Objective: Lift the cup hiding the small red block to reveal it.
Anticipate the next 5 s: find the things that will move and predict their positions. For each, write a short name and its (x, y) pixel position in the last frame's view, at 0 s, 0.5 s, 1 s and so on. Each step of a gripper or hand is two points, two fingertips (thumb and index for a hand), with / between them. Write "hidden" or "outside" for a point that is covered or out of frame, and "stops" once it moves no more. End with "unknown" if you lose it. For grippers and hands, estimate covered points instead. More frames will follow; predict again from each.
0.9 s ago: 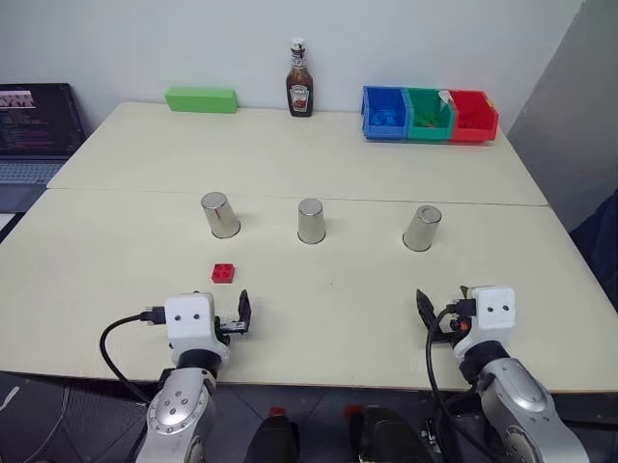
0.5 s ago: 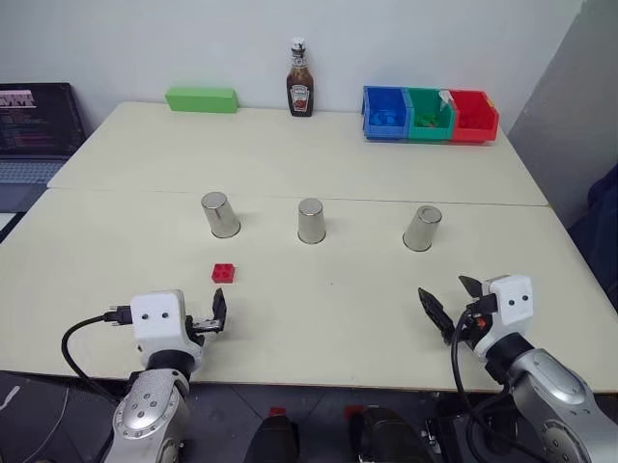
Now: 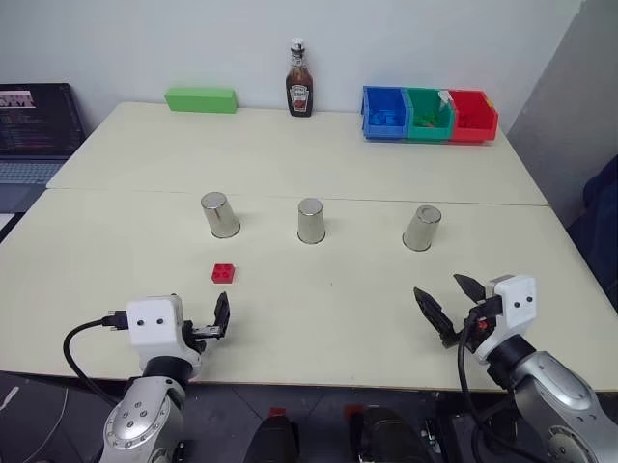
steel cup: (220, 215) (220, 215) (220, 215) (220, 215) (211, 257) (221, 227) (257, 216) (321, 231) (320, 231) (318, 231) (315, 230)
steel cup: (311, 221) (311, 221) (311, 221) (311, 221) (311, 221) (311, 221) (281, 231) (222, 220) (220, 220) stops
left gripper: (174, 294)/(224, 291) (171, 295)/(222, 292) (176, 292)/(226, 290) (180, 290)/(229, 288) (180, 290)/(229, 288) (180, 287)/(230, 287) (180, 287)/(230, 286) (181, 285)/(231, 284) (188, 276)/(234, 279) (201, 265)/(243, 277) (209, 262)/(248, 281)
right gripper: (414, 287)/(454, 274) (415, 284)/(455, 270) (421, 289)/(460, 276) (425, 294)/(464, 280) (425, 292)/(465, 280) (423, 288)/(463, 276) (423, 286)/(464, 275) (416, 287)/(456, 274) (386, 280)/(421, 260) (344, 268)/(372, 245) (308, 254)/(333, 232)
hand on the left: outside outside outside (245, 218)/(198, 195) (232, 262)/(190, 266) (238, 233)/(209, 238) (273, 225)/(244, 226) (336, 242)/(307, 241) outside outside outside
hand on the right: outside outside outside (326, 197)/(297, 183) (313, 206)/(287, 211) (313, 207)/(288, 208) (284, 216)/(260, 213) (265, 203)/(242, 198) (470, 186)/(461, 192) outside outside

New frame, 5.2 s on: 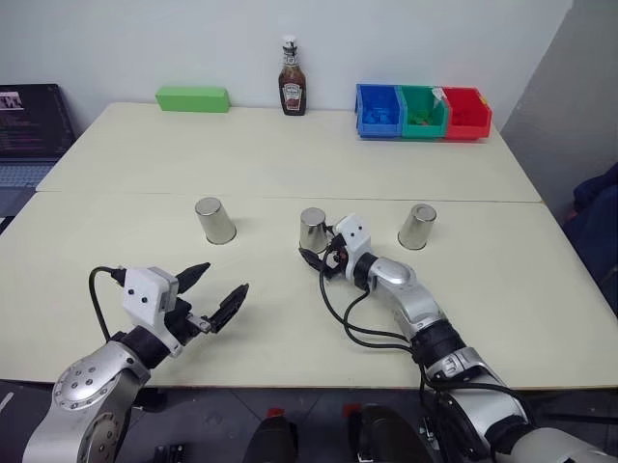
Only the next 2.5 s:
steel cup: (313, 230) (312, 230) (331, 218) (353, 214) (365, 244) (367, 246)
left gripper: (210, 262)/(248, 284) (215, 260)/(253, 284) (220, 263)/(257, 286) (226, 265)/(261, 287) stops
right gripper: (298, 249)/(323, 227) (298, 240)/(320, 223) (316, 227)/(339, 210) (338, 223)/(362, 205) (352, 253)/(376, 238) (360, 263)/(390, 243)

